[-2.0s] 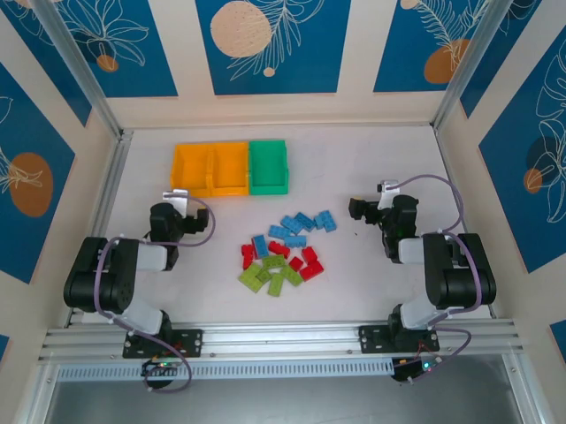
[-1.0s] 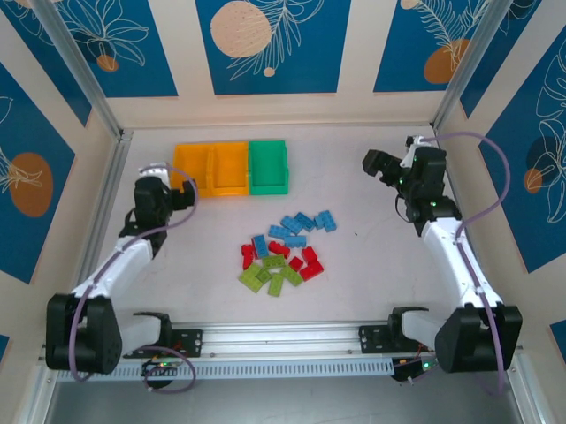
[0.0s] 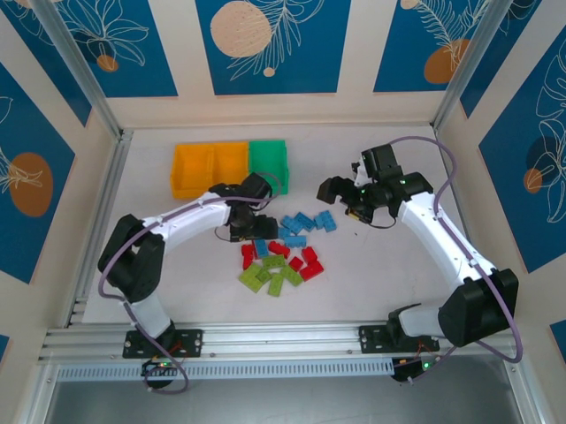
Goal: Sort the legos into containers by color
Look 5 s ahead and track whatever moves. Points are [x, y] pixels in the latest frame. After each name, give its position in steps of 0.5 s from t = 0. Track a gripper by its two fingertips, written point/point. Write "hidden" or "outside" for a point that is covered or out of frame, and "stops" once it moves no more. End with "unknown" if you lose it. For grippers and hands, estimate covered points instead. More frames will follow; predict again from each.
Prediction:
blue lego brick: [260, 246] [258, 246] [234, 216] [205, 179] [187, 156] hidden hidden hidden hidden hidden [193, 166]
red lego brick: [256, 249] hidden hidden hidden [256, 244] [256, 244] [256, 244] [256, 244] [259, 225] [264, 194] [269, 163]
robot's left gripper: [247, 239]/[271, 237] [253, 244]/[264, 244] [253, 230]/[261, 230] [195, 150]/[202, 147] [178, 157]/[192, 150] [182, 141]/[200, 138] [187, 179]/[212, 187] [184, 176]/[214, 188] [183, 183]/[213, 196] [183, 181]/[214, 193] [189, 181]/[219, 188]
robot's right gripper: [321, 198]/[346, 211] [320, 200]/[345, 213] [318, 194]/[344, 207] [315, 189]/[341, 203] [314, 189]/[339, 203] [272, 210]/[293, 215] [252, 230]/[266, 231] [250, 239]/[266, 239] [258, 237]/[265, 237] [274, 166]/[282, 166] [264, 155]/[276, 153]

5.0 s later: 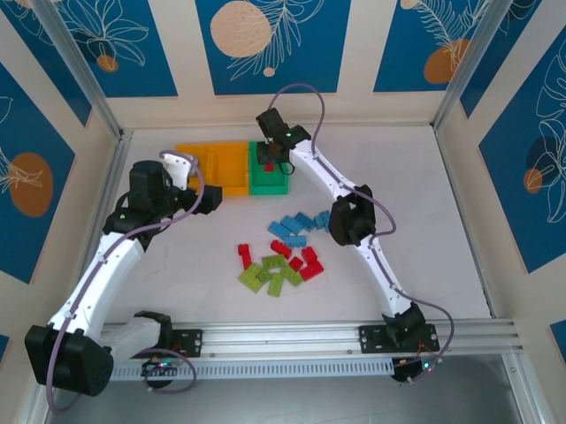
green lego brick: [274, 261] [274, 261] [274, 261] hidden hidden hidden hidden [225, 172] stops
robot's left gripper: [189, 181]/[219, 188] [210, 191]/[237, 198] [257, 252]/[275, 266] [263, 253]/[275, 271] [268, 255]/[275, 265] [262, 231]/[268, 238] [220, 163]/[229, 163] [217, 156]/[230, 154] [214, 148]/[227, 151] [213, 187]/[230, 201] [215, 182]/[233, 198]
robot's right gripper: [264, 155]/[276, 153] [277, 137]/[293, 135] [330, 182]/[348, 185] [332, 183]/[350, 187] [333, 184]/[351, 188] [330, 183]/[347, 189] [328, 179]/[345, 186] [328, 185]/[344, 192] [327, 204]/[344, 208] [325, 220]/[340, 219] [321, 222]/[335, 220]

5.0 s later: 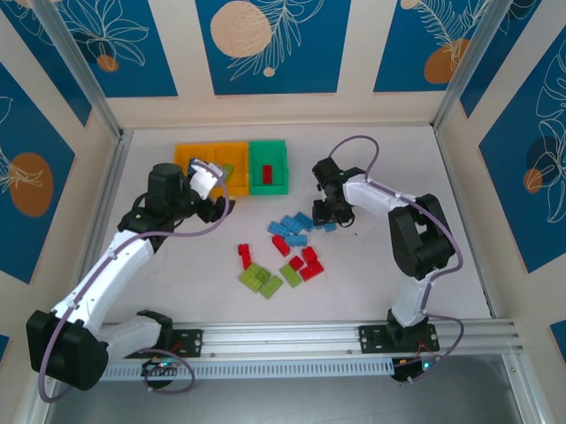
blue lego brick: [327, 221] hidden hidden [330, 219] [312, 205] [294, 192] [262, 178] [211, 165] [193, 173] [195, 184] hidden
robot's left gripper: [215, 182]/[233, 198] [217, 183]/[236, 197] [218, 183]/[237, 197] [223, 180]/[241, 185] [260, 173]/[275, 166] [283, 183]/[290, 179] [265, 166]/[269, 164] [187, 145]/[193, 143] [183, 147]/[196, 143] [213, 154]/[226, 162] [222, 185]/[236, 209]
robot's right gripper: [321, 222]/[335, 220] [330, 229]/[342, 227] [327, 229]/[342, 227] [329, 223]/[338, 222] [294, 198]/[303, 195] [284, 199]/[292, 195] [279, 192]/[300, 185] [298, 190]/[320, 188] [310, 196]/[333, 199] [306, 229]/[328, 230] [301, 257]/[317, 253]

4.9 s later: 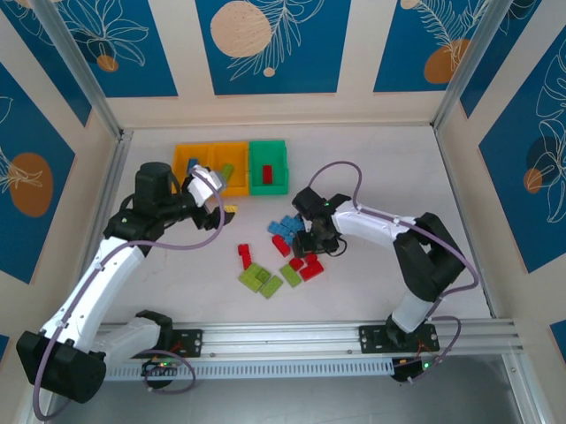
small red lego brick: [310, 254] [310, 242] hidden [271, 161] stops
green lego brick: [250, 281] [250, 281] [250, 281] [250, 281] [250, 281] [250, 281] hidden hidden hidden [229, 165] [240, 169]
robot's left gripper: [221, 183]/[235, 206] [223, 186]/[237, 209] [205, 170]/[234, 180] [212, 210]/[236, 206] [241, 257]/[260, 261] [237, 274]/[261, 286] [235, 276]/[256, 288] [235, 273]/[252, 283] [221, 189]/[240, 191] [216, 152]/[238, 150] [213, 145]/[236, 145]
robot's right gripper: [301, 254]/[319, 251] [305, 240]/[314, 238] [268, 148]/[276, 148] [260, 151]/[275, 148] [301, 159]/[319, 159] [309, 178]/[327, 179] [309, 178]/[327, 179] [309, 178]/[327, 179] [309, 173]/[327, 175] [313, 173]/[331, 176] [316, 197]/[334, 201]

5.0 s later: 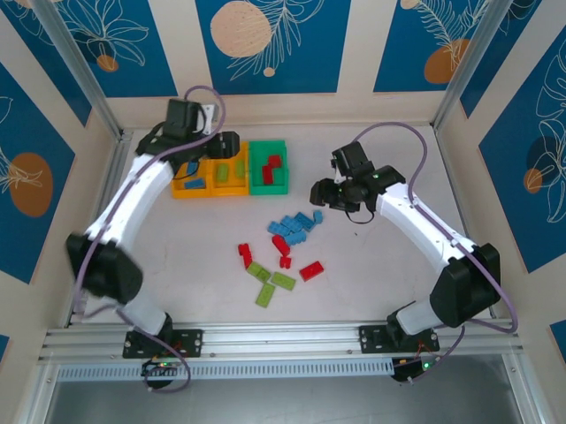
small blue lego brick: [317, 216] [318, 216] [319, 216] [302, 167] [286, 154] [285, 149] [285, 147] [290, 151] hidden hidden hidden
robot's left gripper: [213, 145]/[236, 144] [219, 172]/[242, 198] [222, 175]/[245, 198] [255, 169]/[268, 151] [281, 157]/[284, 138] [284, 151]/[286, 135] [285, 141]/[285, 135] [283, 141]/[284, 138] [252, 145]/[255, 140] [175, 147]/[188, 146] [179, 167]/[194, 166]
robot's right gripper: [316, 198]/[334, 201] [313, 212]/[328, 215] [319, 213]/[324, 215] [303, 166]/[306, 169] [286, 150]/[288, 154] [285, 146]/[286, 151] [286, 142]/[288, 147] [285, 140]/[288, 152] [287, 150]/[290, 155] [213, 152]/[219, 151] [184, 166]/[191, 159]

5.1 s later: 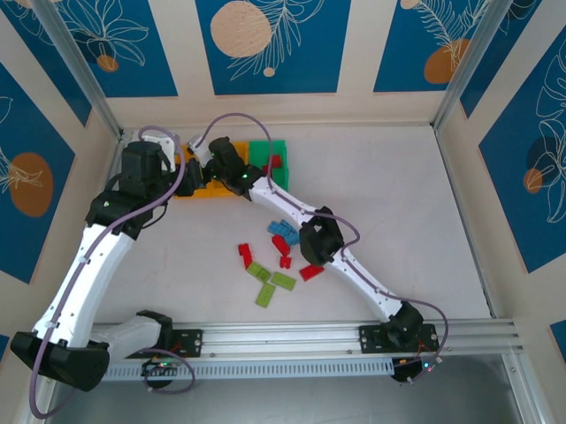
small red lego brick: [248, 261] [248, 261] [248, 261] [246, 261] [241, 261] hidden [267, 170] stops
robot's left gripper: [180, 170]/[195, 169] [184, 177]/[200, 175] [232, 244]/[258, 243] [237, 260]/[257, 259] [239, 258]/[246, 258] [251, 203]/[257, 204] [262, 149]/[271, 149] [251, 150]/[264, 149] [229, 240]/[253, 241] [234, 249]/[254, 252] [242, 232]/[251, 233]
robot's right gripper: [183, 169]/[194, 158] [201, 151]/[216, 144] [297, 183]/[319, 188] [314, 187]/[335, 196] [313, 184]/[334, 193] [309, 179]/[330, 188] [317, 175]/[338, 185] [320, 173]/[341, 183] [316, 176]/[336, 186] stops

